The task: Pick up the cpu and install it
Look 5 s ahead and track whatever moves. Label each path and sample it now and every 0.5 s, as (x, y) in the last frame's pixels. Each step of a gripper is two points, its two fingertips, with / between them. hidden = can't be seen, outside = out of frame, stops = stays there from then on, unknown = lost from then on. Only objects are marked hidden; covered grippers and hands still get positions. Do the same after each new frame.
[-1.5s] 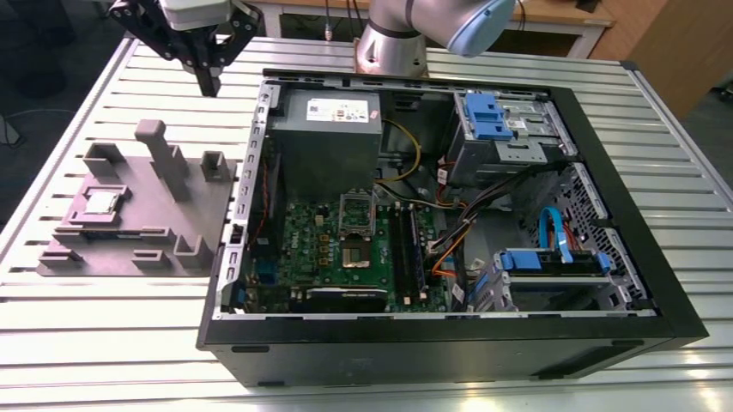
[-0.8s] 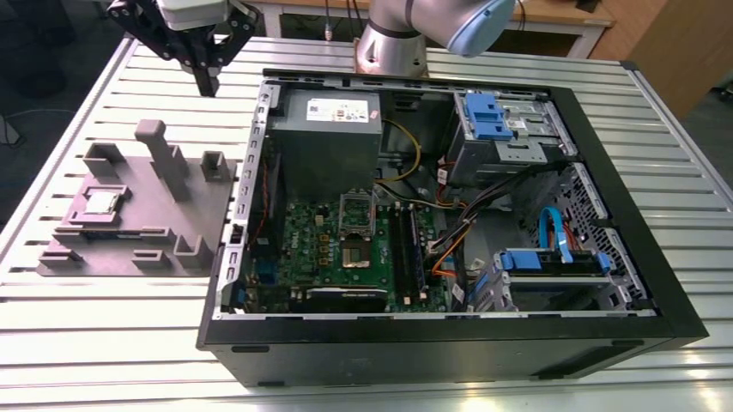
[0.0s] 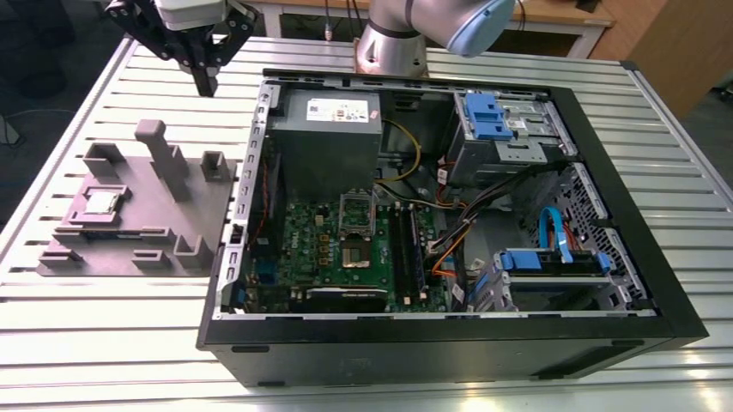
gripper: (209, 96)/(209, 96) (207, 96)/(207, 96) (206, 96)/(206, 96) (203, 96)/(202, 96) (200, 96)/(200, 96) (197, 96)/(197, 96) (194, 96)/(194, 96) (192, 96)/(192, 96) (190, 97)/(190, 97) stops

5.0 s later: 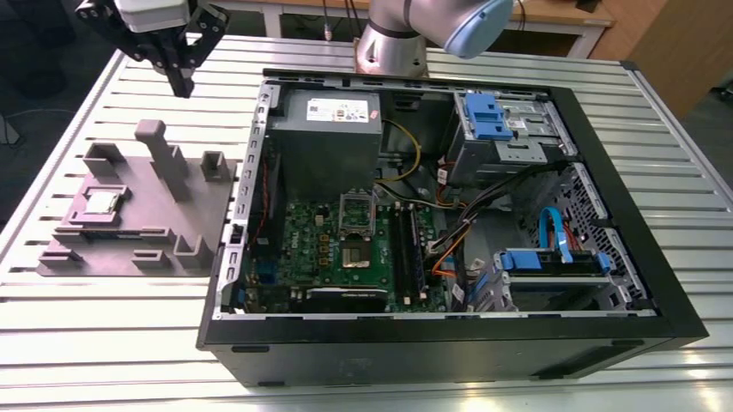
gripper: (185, 97)/(185, 97) (182, 98)/(182, 98) (179, 98)/(179, 98) (177, 98)/(176, 98) (173, 98)/(173, 98) (171, 98)/(170, 98) (168, 99)/(168, 99) (165, 99)/(165, 99) (163, 99)/(163, 99) (160, 99)/(160, 99) (157, 100)/(157, 100)

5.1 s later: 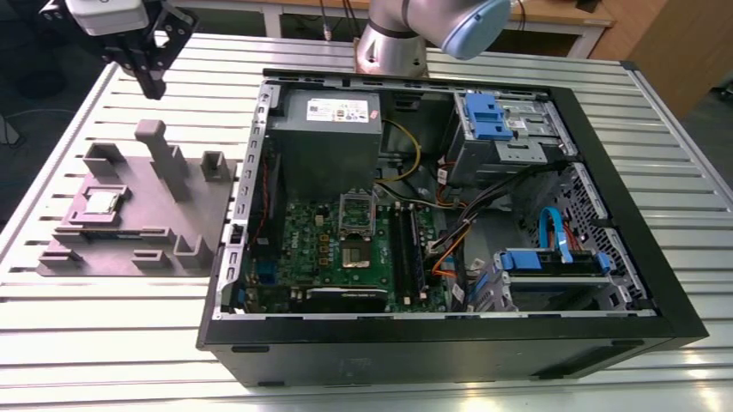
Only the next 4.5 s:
gripper: (156, 100)/(156, 100) (153, 100)/(153, 100) (150, 100)/(150, 100) (148, 100)/(148, 100) (145, 100)/(145, 100) (142, 101)/(142, 101) (139, 101)/(139, 101) (136, 101)/(136, 101) (133, 101)/(133, 101) (131, 101)/(130, 101)

